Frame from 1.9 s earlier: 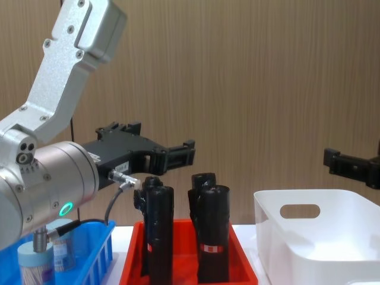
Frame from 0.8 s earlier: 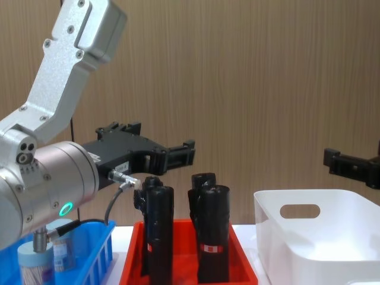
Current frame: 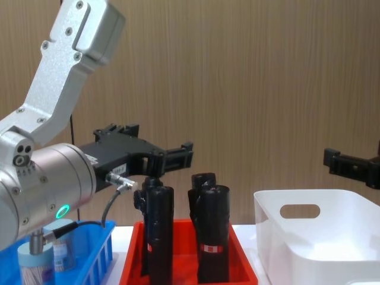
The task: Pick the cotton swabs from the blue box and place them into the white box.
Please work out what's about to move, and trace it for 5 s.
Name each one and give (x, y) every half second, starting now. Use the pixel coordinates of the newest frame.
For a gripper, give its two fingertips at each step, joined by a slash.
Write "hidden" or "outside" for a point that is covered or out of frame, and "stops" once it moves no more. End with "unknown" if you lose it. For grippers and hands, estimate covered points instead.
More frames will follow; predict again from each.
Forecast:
left gripper: (189, 154)/(134, 133) (178, 163)/(123, 141) (150, 171)/(93, 152) (118, 185)/(56, 170) (85, 201)/(21, 191) (56, 216)/(4, 207) (41, 226)/(0, 218) (44, 230)/(2, 223) (47, 234)/(3, 229) (56, 243)/(15, 238) (63, 252)/(25, 247)

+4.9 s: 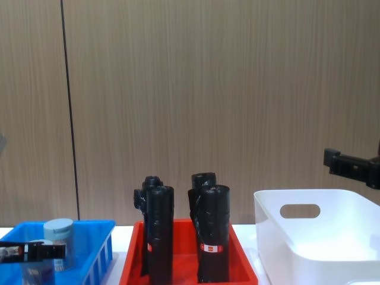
clear swab jar with blue lid: (37, 270) (39, 269) (41, 267) (43, 264) (46, 249) (56, 219) (81, 195) (111, 182) (135, 175) (161, 170) (193, 169)
left gripper: (62, 251)/(24, 246) (66, 257)/(28, 251) (66, 256)/(32, 251) (66, 253)/(35, 248) (70, 238)/(38, 232) (80, 210)/(49, 204) (106, 187)/(74, 181) (135, 173)/(106, 166) (159, 164)/(133, 159) (182, 157)/(160, 154) (213, 156)/(192, 154)

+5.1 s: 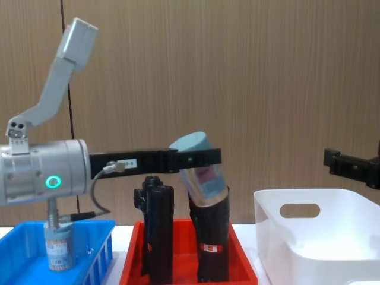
clear swab jar with blue lid: (199, 169) (227, 170) (228, 179) (225, 184) (218, 183) (216, 182) stops
left gripper: (219, 156)/(198, 154) (248, 157)/(227, 155) (249, 166)/(229, 162) (246, 171)/(227, 166) (240, 170)/(221, 165) (238, 169)/(219, 164) stops
right gripper: (327, 157)/(379, 148) (327, 157)/(379, 148) (327, 157)/(379, 148) (327, 157)/(379, 148) (324, 158)/(376, 148) (316, 159)/(367, 146) (307, 165)/(353, 150) (296, 181)/(332, 160) (290, 204)/(316, 179) (277, 212)/(300, 189) (259, 204)/(282, 186)

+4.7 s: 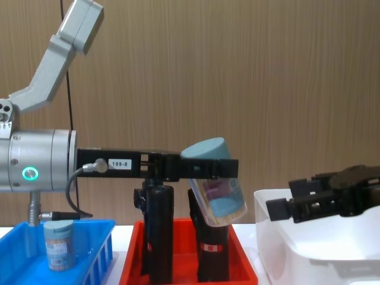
right gripper: (270, 210)/(292, 189) (251, 200)/(275, 184) (233, 193)/(258, 180) (216, 191)/(242, 180) (208, 196)/(233, 182) (204, 199)/(230, 184) (202, 204)/(228, 188) (199, 208)/(225, 192) (197, 209)/(222, 193) (196, 206)/(217, 193) (195, 203)/(212, 193)

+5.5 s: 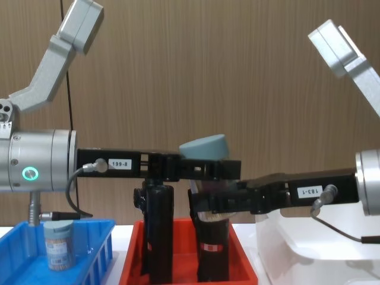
clear swab jar with blue lid: (209, 178) (222, 170) (246, 167) (273, 164) (300, 170) (323, 201) (332, 265) (341, 263) stops
right gripper: (195, 202)/(211, 192) (205, 195)/(223, 185) (232, 191)/(249, 180) (260, 186)/(277, 177) (288, 191)/(305, 182) (314, 211)/(332, 202) (334, 237)/(357, 224) (336, 242)/(366, 225) (329, 226)/(359, 210) (325, 204)/(356, 190) (323, 179)/(357, 166)

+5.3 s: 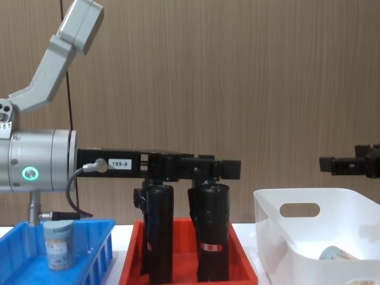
left gripper: (239, 170)/(213, 162) (239, 179)/(207, 167) (235, 185)/(198, 169) (228, 184)/(186, 165) (217, 177)/(171, 156) (203, 163)/(152, 142) (197, 158)/(144, 136) (193, 155)/(139, 133) (185, 157)/(131, 138) (171, 170)/(118, 153) (158, 182)/(104, 169)
right gripper: (322, 164)/(357, 152) (315, 167)/(355, 154) (317, 164)/(364, 153) (325, 158)/(379, 148) stops

